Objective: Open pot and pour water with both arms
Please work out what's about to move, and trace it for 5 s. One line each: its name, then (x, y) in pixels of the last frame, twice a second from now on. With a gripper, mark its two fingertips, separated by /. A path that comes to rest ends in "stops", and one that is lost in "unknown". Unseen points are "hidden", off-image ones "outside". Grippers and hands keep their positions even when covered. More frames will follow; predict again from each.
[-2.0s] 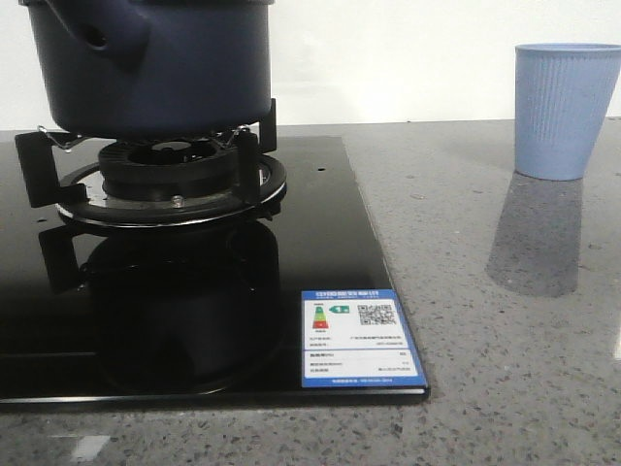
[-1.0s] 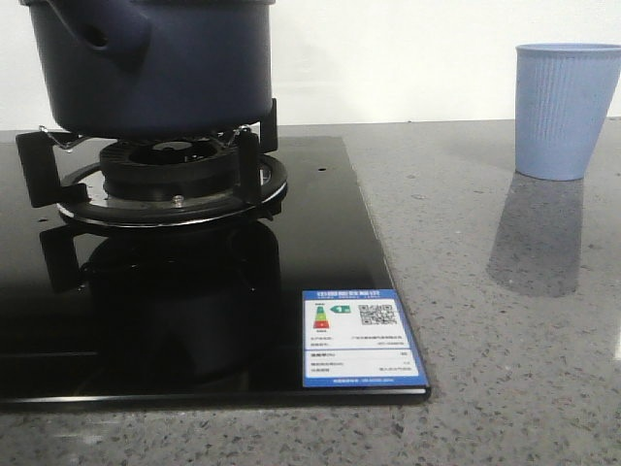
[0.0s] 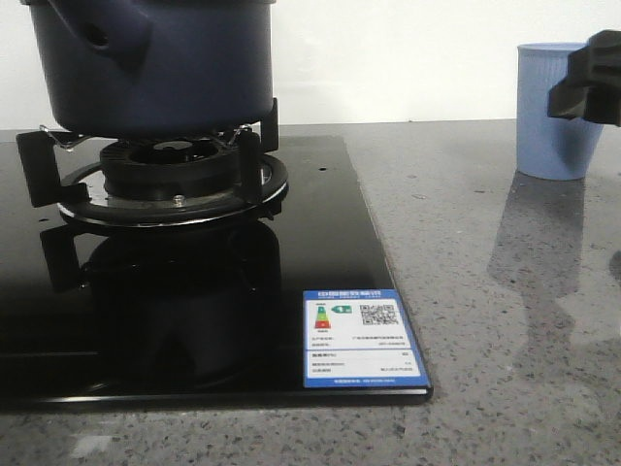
light blue ribbed cup: (564, 110) (560, 108) (557, 107) (557, 107) (553, 85) (550, 72) hidden hidden hidden hidden hidden
black robot gripper: (551, 103)/(611, 89) (510, 114)/(569, 98) (505, 107)/(562, 95) (500, 112)/(557, 99) (499, 92)/(555, 79) (498, 81)/(554, 67) outside outside outside outside outside

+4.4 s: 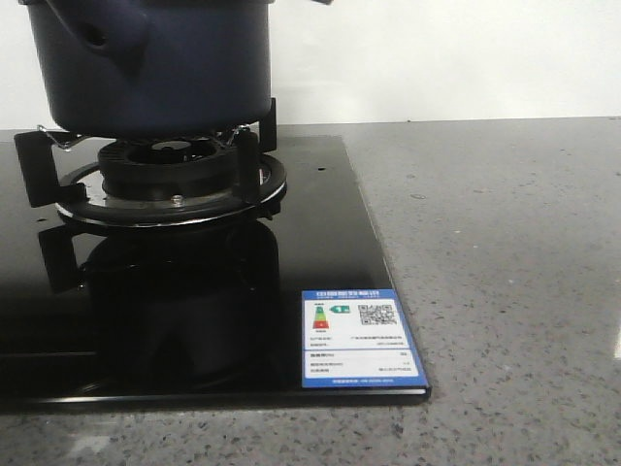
light blue ribbed cup: hidden hidden hidden hidden hidden hidden hidden hidden (580, 63) (571, 59) (554, 58)
black robot gripper: outside outside outside outside outside outside outside outside (529, 71)/(585, 60) (521, 66)/(576, 56) (506, 64)/(561, 55)

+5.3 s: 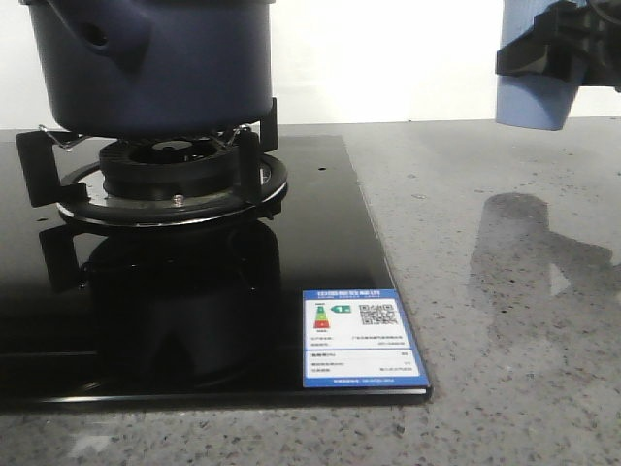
light blue ribbed cup: (543, 57) (563, 66) (582, 80) (588, 96) (586, 103) stops
black robot gripper: (498, 62)/(552, 54) (518, 69)/(571, 63) (535, 83)/(588, 77) (540, 98)/(593, 91) (540, 107)/(595, 97) (549, 108)/(607, 96) outside outside outside outside outside

